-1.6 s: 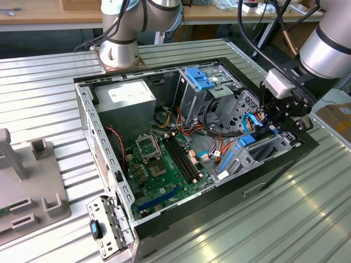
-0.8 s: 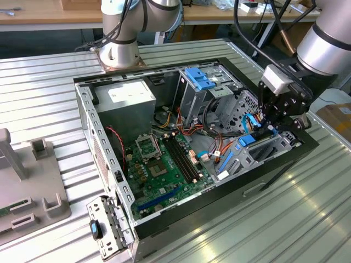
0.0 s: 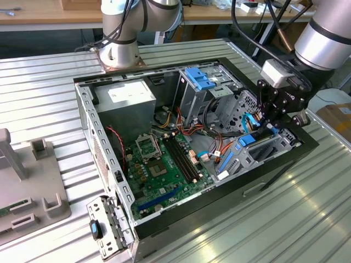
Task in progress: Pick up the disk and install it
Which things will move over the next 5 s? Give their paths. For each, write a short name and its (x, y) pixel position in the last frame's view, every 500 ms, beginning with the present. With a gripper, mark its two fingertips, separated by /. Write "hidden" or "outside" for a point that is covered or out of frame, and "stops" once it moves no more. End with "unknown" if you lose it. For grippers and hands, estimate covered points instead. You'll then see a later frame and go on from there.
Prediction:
gripper: (261, 127)/(263, 129) (262, 126)/(263, 128) (263, 127)/(265, 129) (263, 128)/(264, 130) (263, 129)/(265, 131) (263, 131)/(265, 133) (263, 131)/(265, 133) (261, 128)/(267, 135) (262, 126)/(268, 132) (261, 121)/(267, 128) (262, 118)/(268, 124)

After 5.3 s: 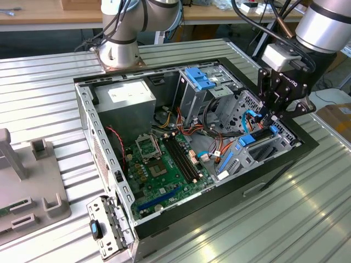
gripper: (262, 117)/(268, 124) (263, 117)/(268, 124) (263, 117)/(269, 124) (266, 116)/(272, 122) (273, 114)/(279, 120) (274, 112)/(280, 118) (275, 111)/(281, 117) (271, 113)/(277, 119) (271, 112)/(277, 118) (265, 114)/(271, 120) (263, 115)/(269, 122)

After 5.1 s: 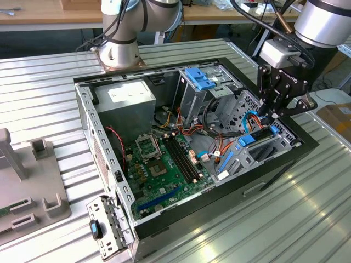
gripper: (263, 115)/(269, 122) (263, 117)/(269, 124) (263, 118)/(269, 124) (265, 120)/(267, 122) (265, 120)/(267, 122) (268, 124)/(269, 126) (266, 122)/(268, 124) (263, 123)/(265, 125) (263, 125)/(265, 127) stops

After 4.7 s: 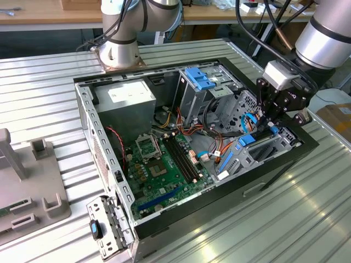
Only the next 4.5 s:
gripper: (262, 126)/(264, 128) (262, 126)/(264, 128) (263, 126)/(265, 128) (263, 127)/(265, 129) (261, 130)/(263, 132) (261, 131)/(263, 133) (259, 130)/(265, 135) (260, 128)/(266, 134) (265, 122)/(271, 128) (273, 111)/(279, 118)

